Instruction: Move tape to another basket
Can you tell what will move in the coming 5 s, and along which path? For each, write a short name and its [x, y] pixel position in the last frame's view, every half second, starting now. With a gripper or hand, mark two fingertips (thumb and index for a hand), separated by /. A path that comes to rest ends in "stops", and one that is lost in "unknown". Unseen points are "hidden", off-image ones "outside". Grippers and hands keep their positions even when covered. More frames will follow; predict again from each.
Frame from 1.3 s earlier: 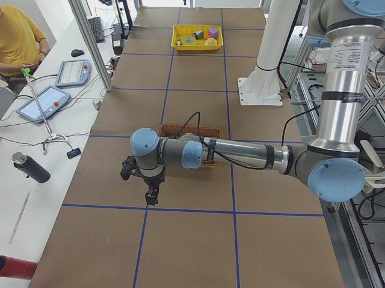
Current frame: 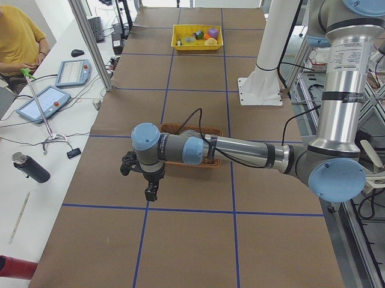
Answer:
yellow tape roll: [189, 41] [189, 41] [189, 41] [189, 41] [189, 41] [189, 41] [183, 38] [176, 34] [171, 37] [167, 46] [164, 52]
human hand on the left: [35, 63]/[38, 65] [35, 63]/[38, 65] [35, 63]/[38, 65] [34, 63]/[37, 66] [31, 65]/[34, 68] [28, 66]/[30, 70] [28, 67]/[29, 70] [28, 67]/[29, 70] [29, 66]/[31, 70] [31, 66]/[33, 69] [33, 65]/[35, 68]
robot's left gripper: [154, 198]/[161, 179] [154, 197]/[161, 178] [154, 197]/[161, 177] [154, 197]/[161, 177] [154, 197]/[161, 178] [154, 198]/[161, 178] [155, 198]/[161, 178] [152, 191]/[159, 172] [140, 170]/[151, 153] [133, 149]/[144, 133] [144, 126]/[151, 111]
robot's right gripper: [179, 8]/[178, 2] [180, 18]/[176, 13] [186, 30]/[181, 26] [190, 36]/[186, 32] [191, 40]/[187, 36] [189, 41]/[188, 40] [186, 37]/[185, 36] [177, 31]/[176, 30] [168, 33]/[167, 32] [164, 43]/[163, 42] [164, 52]/[164, 51]

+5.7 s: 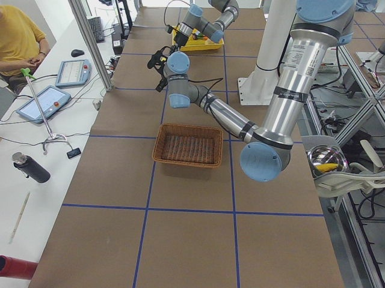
yellow tape roll: hidden hidden [172, 67] hidden hidden [173, 65] [173, 65] hidden hidden [176, 94] [180, 110]
robot's left gripper: [159, 89]/[170, 75] [169, 76]/[179, 63] [170, 76]/[180, 63] [170, 78]/[179, 65] [172, 77]/[181, 64] [174, 74]/[179, 67] [174, 75]/[179, 68] [174, 76]/[178, 68] [174, 85]/[176, 76] [179, 101]/[179, 91] [184, 117]/[184, 107]
robot's right gripper: [169, 63]/[168, 63] [171, 66]/[171, 66] [173, 67]/[173, 66] [176, 68]/[175, 68] [176, 69]/[175, 68] [178, 68]/[175, 67] [184, 65]/[179, 63] [171, 55]/[169, 51] [163, 37]/[161, 31] [167, 25]/[165, 19] [175, 11]/[171, 5]

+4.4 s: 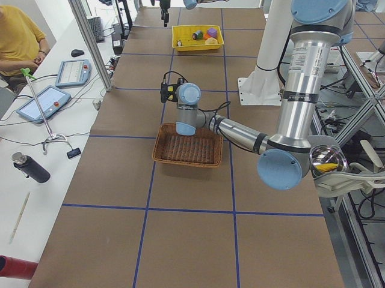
yellow tape roll: [175, 91] [180, 108] [185, 124] [185, 134] [184, 142] [183, 150] [183, 152] [183, 152] [183, 152] [183, 152] hidden
robot's left gripper: [178, 99]/[178, 89] [183, 114]/[183, 104] [186, 134]/[186, 124] [185, 144]/[185, 134] [185, 150]/[186, 138] [182, 154]/[184, 137] [172, 158]/[175, 139] [152, 171]/[160, 152] [131, 199]/[143, 180] [139, 215]/[150, 195] [158, 213]/[165, 192]
robot's right gripper: [166, 27]/[164, 20] [174, 13]/[170, 7] [180, 6]/[177, 1] [181, 6]/[177, 0] [181, 6]/[177, 0] [181, 6]/[177, 0] [181, 6]/[177, 0] [181, 6]/[178, 0] [183, 5]/outside [184, 4]/outside [186, 4]/outside

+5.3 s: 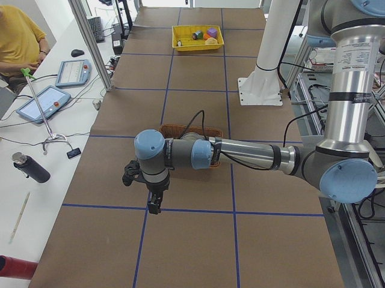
robot's left gripper: [158, 211]/[165, 190] [156, 208]/[164, 187] [156, 207]/[164, 186] [154, 206]/[163, 185] [154, 206]/[163, 185] [155, 206]/[163, 186] [156, 207]/[164, 187] [160, 212]/[168, 191] [165, 216]/[172, 195] [159, 209]/[167, 188] [158, 205]/[167, 185]
robot's right gripper: [188, 5]/outside [189, 5]/outside [189, 5]/outside [189, 5]/outside [190, 5]/outside [190, 5]/outside [191, 5]/[188, 0] [191, 6]/[188, 1] [191, 6]/[189, 1] [192, 6]/[190, 1] [195, 6]/[193, 2]

